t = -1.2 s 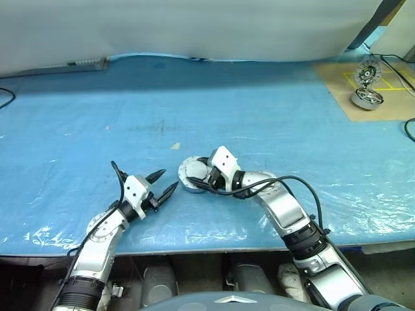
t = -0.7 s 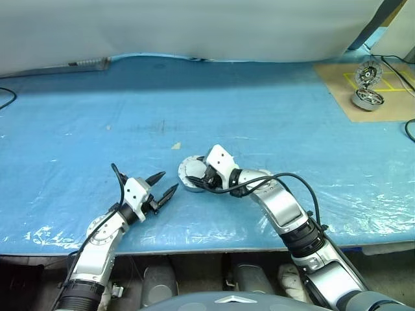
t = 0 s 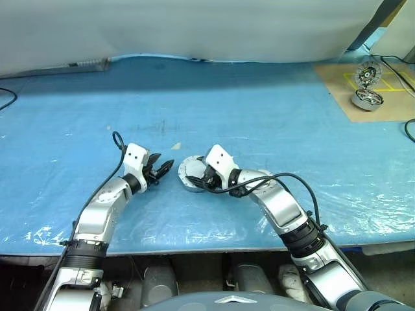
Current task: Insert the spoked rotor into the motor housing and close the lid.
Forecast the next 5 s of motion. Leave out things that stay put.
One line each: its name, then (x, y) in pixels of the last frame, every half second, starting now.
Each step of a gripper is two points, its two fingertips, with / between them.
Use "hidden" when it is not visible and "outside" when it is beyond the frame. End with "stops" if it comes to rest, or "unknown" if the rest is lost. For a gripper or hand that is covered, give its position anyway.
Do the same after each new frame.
round silver motor housing: (195, 174) (195, 174) (195, 174) (196, 173) (202, 173) (203, 173) (202, 173) (202, 173) (202, 161) (199, 144) (184, 150)
left gripper: (174, 160)/(161, 154) (182, 163)/(178, 161) (184, 165)/(180, 163) (186, 167)/(182, 165) (191, 165)/(187, 163) (193, 165)/(188, 163) (192, 164)/(184, 161) (192, 163)/(181, 159) (195, 154)/(181, 156) (183, 141)/(180, 157) (192, 137)/(183, 158)
right gripper: (185, 177)/(196, 159) (186, 177)/(196, 159) (185, 177)/(196, 159) (186, 176)/(197, 159) (191, 173)/(209, 156) (204, 169)/(211, 169) (207, 169)/(213, 172) (211, 170)/(215, 174) (213, 158)/(217, 165) (211, 144)/(214, 153) (196, 148)/(200, 156)

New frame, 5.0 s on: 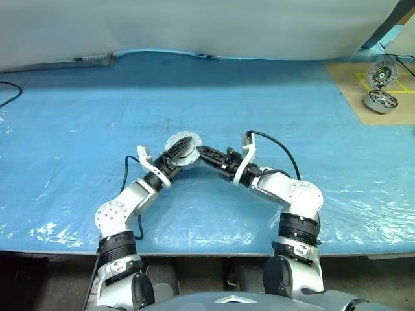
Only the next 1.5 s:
round silver motor housing: (184, 150) (183, 151) (180, 131) (185, 127)
left gripper: (192, 137)/(183, 158) (188, 137)/(182, 159) (185, 120)/(179, 136) (191, 117)/(185, 133)
right gripper: (196, 148)/(200, 156) (197, 150)/(202, 155) (218, 155)/(239, 146) (217, 164)/(238, 152)

